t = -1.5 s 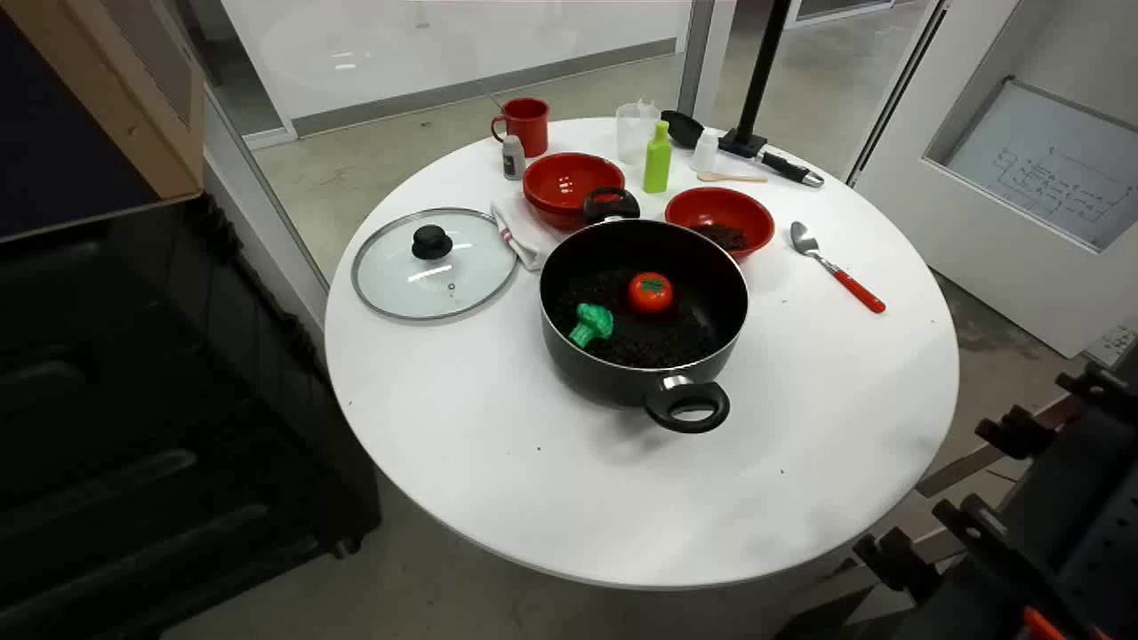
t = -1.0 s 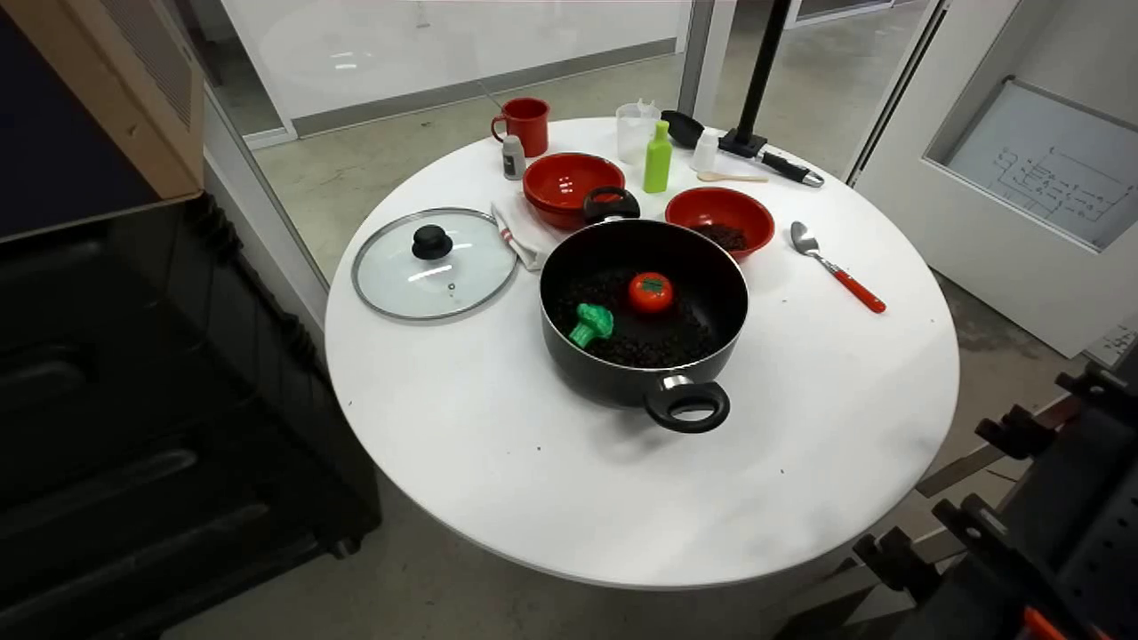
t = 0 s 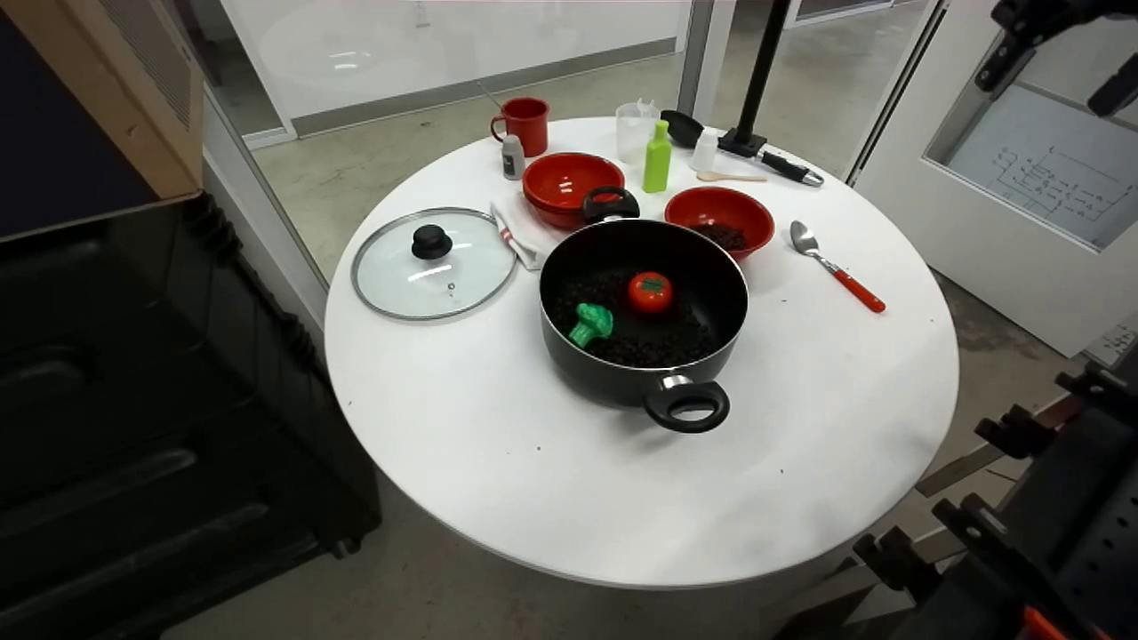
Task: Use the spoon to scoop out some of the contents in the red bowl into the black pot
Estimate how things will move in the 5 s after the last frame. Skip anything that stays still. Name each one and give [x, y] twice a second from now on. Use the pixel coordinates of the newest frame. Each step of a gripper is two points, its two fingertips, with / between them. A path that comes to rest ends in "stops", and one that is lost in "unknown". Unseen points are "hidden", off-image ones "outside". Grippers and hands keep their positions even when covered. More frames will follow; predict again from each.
gripper: [1098, 111]/[990, 99] [1052, 185]/[968, 186] [944, 175]/[889, 192] [948, 192]/[897, 213] [953, 221]/[901, 245] [951, 232]/[902, 257] [953, 245]/[906, 267] [929, 248]/[882, 267] [911, 267]/[867, 283] [904, 280]/[861, 296] [891, 296]/[861, 307]

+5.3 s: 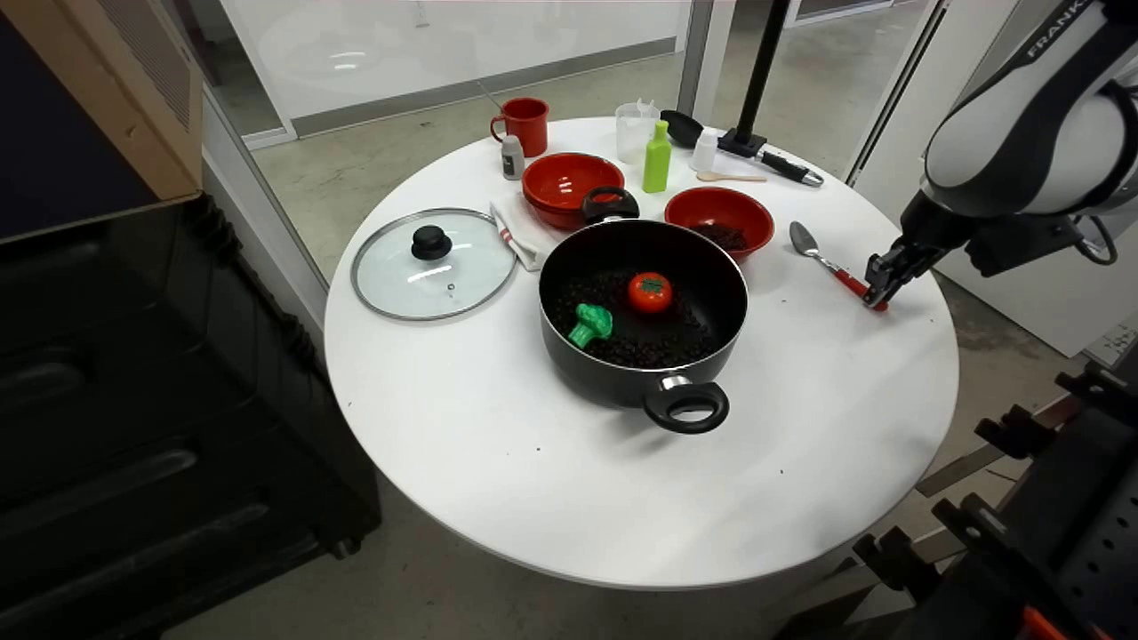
metal spoon with red handle: [837, 268] [840, 245] [846, 210] [860, 185] [852, 162] [798, 185] [760, 208] [746, 225] [745, 231] [738, 223] [738, 224]
gripper: [880, 300]/[866, 306] [876, 296]/[866, 299] [886, 247]/[875, 248] [918, 207]/[908, 206] [912, 174]/[903, 173] [841, 194]/[831, 194] [810, 214]/[799, 213] [792, 234]/[781, 230] [784, 247]/[774, 239] [775, 234]/[765, 225] [774, 241]/[764, 231]

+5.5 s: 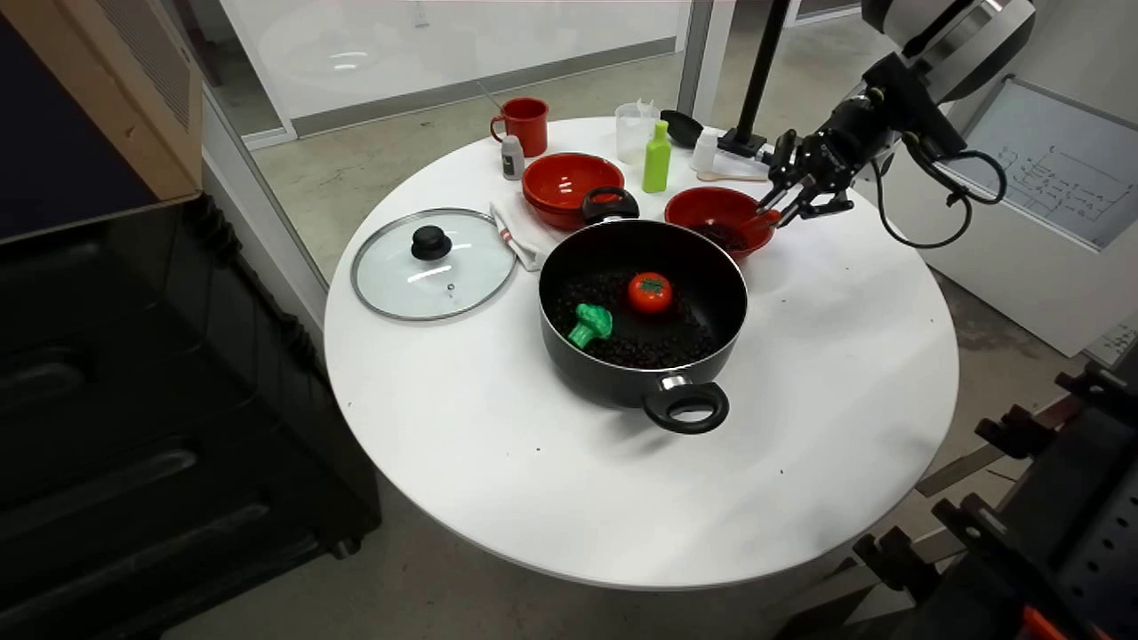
metal spoon with red handle: [738, 226] [751, 227] [770, 231] [788, 234] [802, 237] [801, 238] [800, 239] [803, 226] [807, 203] [805, 173] [780, 174]
red bowl with dark beans: [718, 226] [725, 229] [745, 229] [767, 228] [783, 228] stops
gripper: [775, 234]/[765, 223] [794, 232]/[783, 222] [834, 251]/[821, 245] [858, 248]/[844, 247] [845, 241]/[832, 243] [841, 249]/[828, 252] [842, 258]/[830, 261] [846, 245]/[833, 248] [855, 232]/[841, 235] [849, 186]/[836, 188] [840, 187]/[826, 191]

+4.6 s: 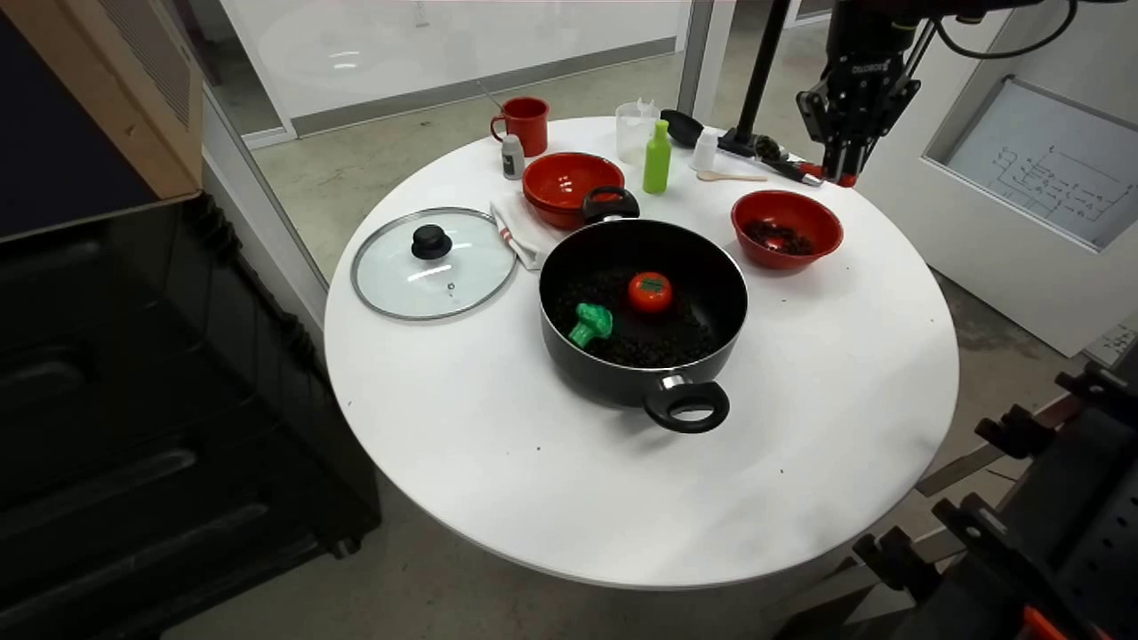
metal spoon with red handle: [804, 165] [774, 176] [726, 202] [741, 238] [780, 230] [792, 203] [806, 192] [848, 180] [877, 202] [865, 244] [856, 283]
gripper: [849, 180]/[835, 183] [832, 191]/[818, 194] [784, 207]/[771, 213] [815, 250]/[807, 263] [868, 217]/[864, 234] [849, 154]/[848, 174] [865, 160]/[862, 181] [933, 172]/[925, 189] [960, 224]/[949, 235] [928, 279]/[918, 287] [917, 320]/[908, 328]

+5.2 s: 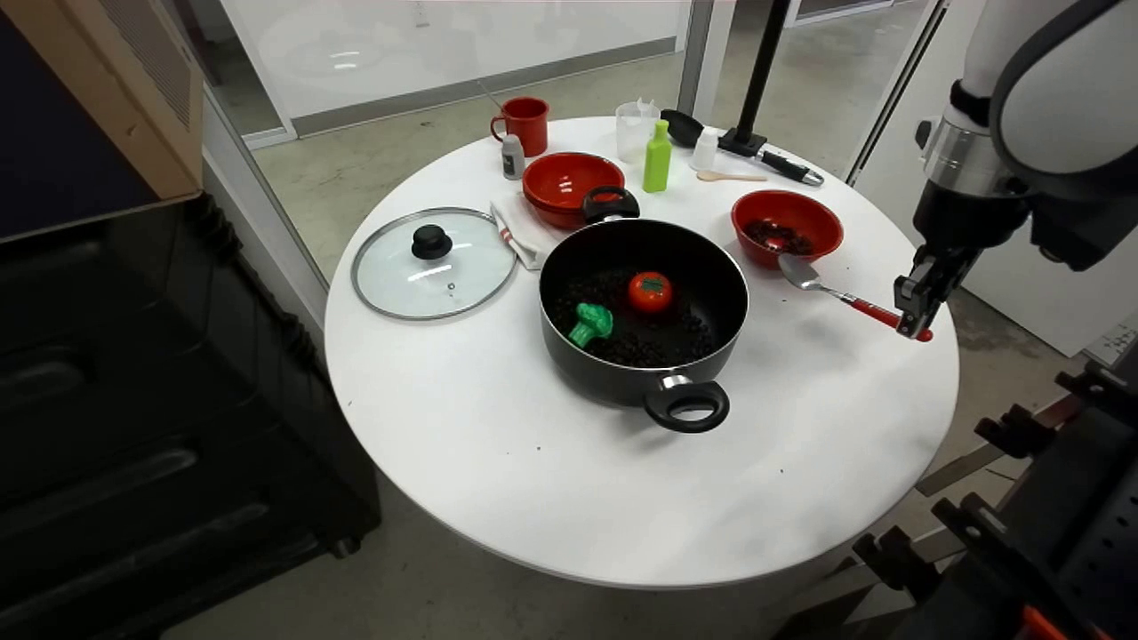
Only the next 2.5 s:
metal spoon with red handle: [852, 299] [845, 329] [838, 334] stops
gripper: [915, 329]/[906, 337] [905, 359]/[897, 366] [894, 367]/[886, 373] [893, 360]/[872, 375] [888, 315]/[847, 339] [921, 238]/[877, 261]

